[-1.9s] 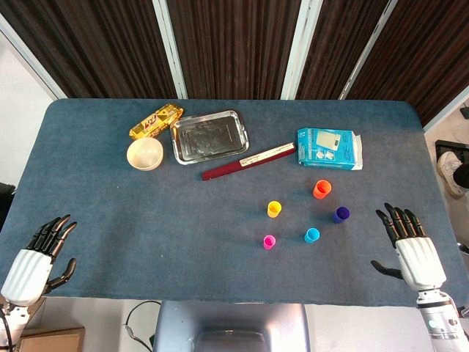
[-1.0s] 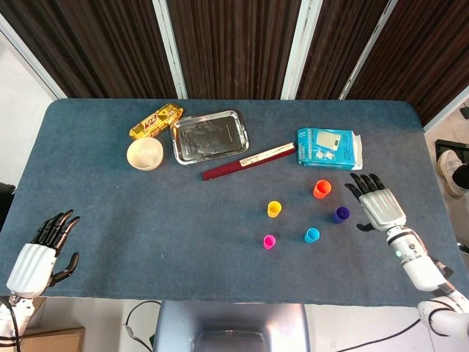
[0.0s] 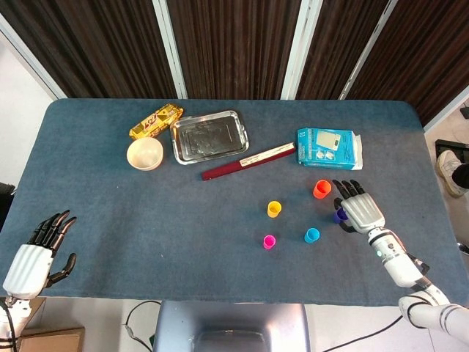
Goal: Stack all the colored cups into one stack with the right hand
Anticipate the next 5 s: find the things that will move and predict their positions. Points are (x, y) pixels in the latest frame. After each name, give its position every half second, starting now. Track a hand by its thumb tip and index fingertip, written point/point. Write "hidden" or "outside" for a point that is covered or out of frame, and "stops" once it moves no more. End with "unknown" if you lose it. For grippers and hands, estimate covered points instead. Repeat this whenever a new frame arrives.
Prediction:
purple cup: (341, 215) (342, 196) (328, 184) hidden hidden (323, 188) (323, 188) (323, 188) hidden hidden hidden
yellow cup: (274, 209) (274, 209) (274, 209) (274, 209) (274, 209) (273, 208) (272, 208) (275, 203) (313, 186) (324, 185) (318, 194)
right robot hand: (340, 223)/(336, 207) (340, 204)/(339, 188) (327, 191)/(325, 176) (321, 207)/(312, 178) (313, 222)/(298, 187) (293, 225)/(277, 195) (274, 215)/(264, 194) (275, 211)/(269, 197) (312, 193)/(309, 178) (323, 193)/(321, 179) (328, 194)/(319, 163)

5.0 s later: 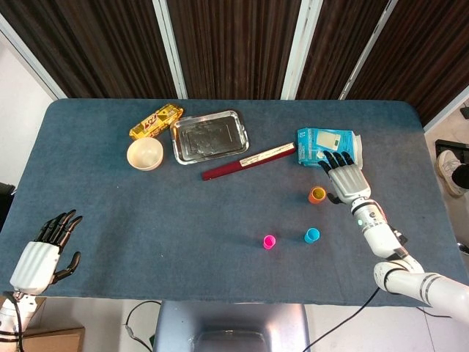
light blue cup: (311, 235) (311, 235) (311, 235) (311, 235) (314, 221) (331, 184) (329, 186) (324, 190) (319, 192) stops
right robot hand: (328, 194)/(319, 163) (314, 237)/(292, 203) (317, 244)/(302, 221) (312, 243)/(305, 230) (314, 228)/(309, 214) (329, 191)/(328, 177) (327, 193)/(325, 179) (322, 198)/(319, 181) (320, 205)/(309, 167) (275, 252)/(254, 221) (273, 249)/(262, 232)

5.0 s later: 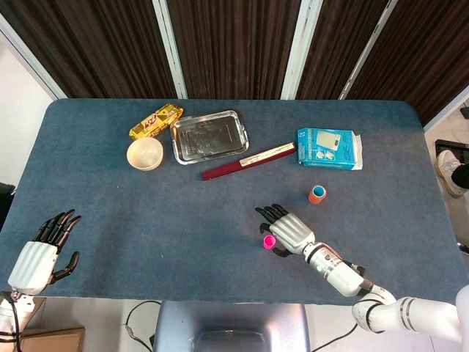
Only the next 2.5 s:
pink cup: (269, 242) (271, 235) (302, 200) (327, 183) (321, 188) (319, 191)
right robot hand: (273, 249)/(262, 232) (273, 241)/(266, 226) (302, 207)/(300, 193) (326, 190)/(326, 175) (322, 195)/(321, 180) (321, 197)/(314, 166)

